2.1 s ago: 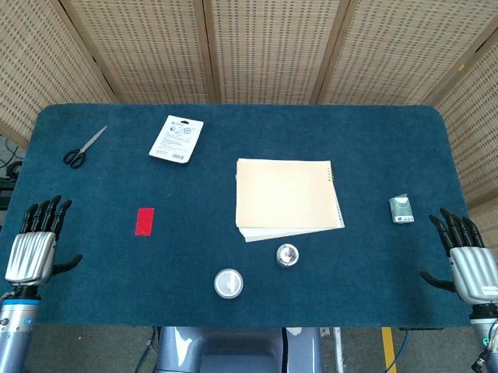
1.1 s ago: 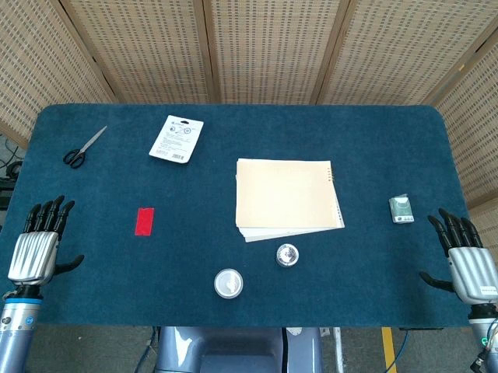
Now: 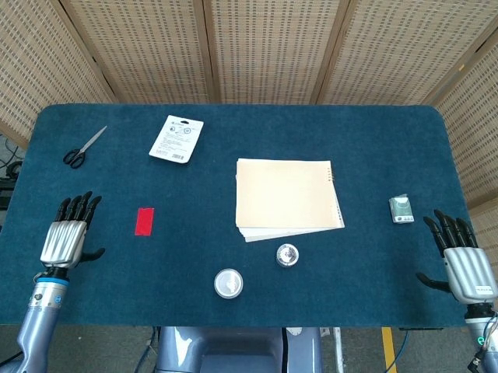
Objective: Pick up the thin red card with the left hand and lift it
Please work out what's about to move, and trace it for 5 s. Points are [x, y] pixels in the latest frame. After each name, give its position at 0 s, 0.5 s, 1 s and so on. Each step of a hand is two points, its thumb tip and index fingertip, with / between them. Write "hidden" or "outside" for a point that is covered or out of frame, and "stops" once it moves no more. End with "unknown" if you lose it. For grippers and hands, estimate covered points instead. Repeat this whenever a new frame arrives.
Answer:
left robot hand: [104, 249]/[100, 197] [121, 246]/[122, 199] [131, 243]/[134, 199] [138, 240]/[142, 197] [138, 239]/[142, 196] [139, 239]/[143, 197] [140, 238]/[145, 196] [141, 234]/[146, 193] [141, 230]/[146, 190] [142, 226]/[146, 192] [143, 227]/[145, 217]

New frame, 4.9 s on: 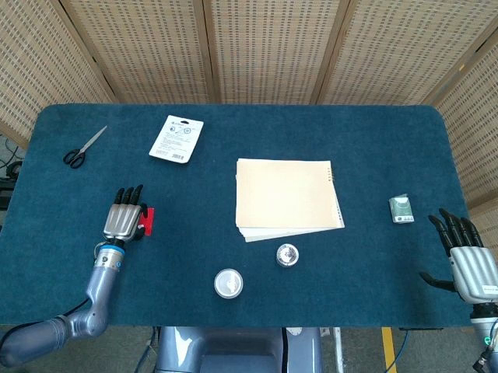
left robot hand: [143, 227]/[146, 216] [144, 228]/[145, 221] [142, 230]/[142, 222] [139, 233]/[138, 224] [130, 235]/[130, 227] [137, 235]/[137, 227] [139, 235]/[139, 227] [139, 234]/[139, 227] [141, 233]/[141, 228] [142, 232]/[140, 229] [139, 232]/[137, 229]

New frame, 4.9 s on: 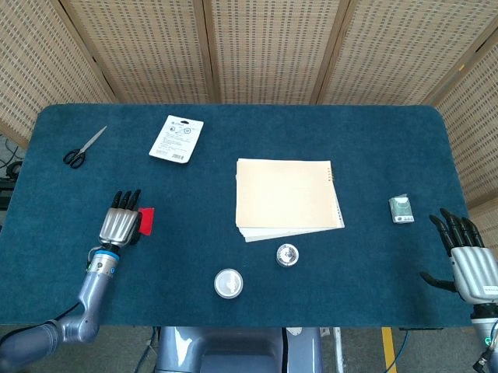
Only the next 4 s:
thin red card: [145, 221] [145, 221] [145, 219] [145, 215] [142, 211] [142, 194] [147, 188] [147, 211] [140, 231]
left robot hand: [139, 232]/[137, 229] [138, 231]/[136, 228] [137, 228]/[135, 226] [136, 221]/[135, 219] [131, 210]/[129, 207] [130, 196]/[129, 194] [135, 192]/[133, 189] [136, 212]/[137, 197] [128, 232]/[130, 192]

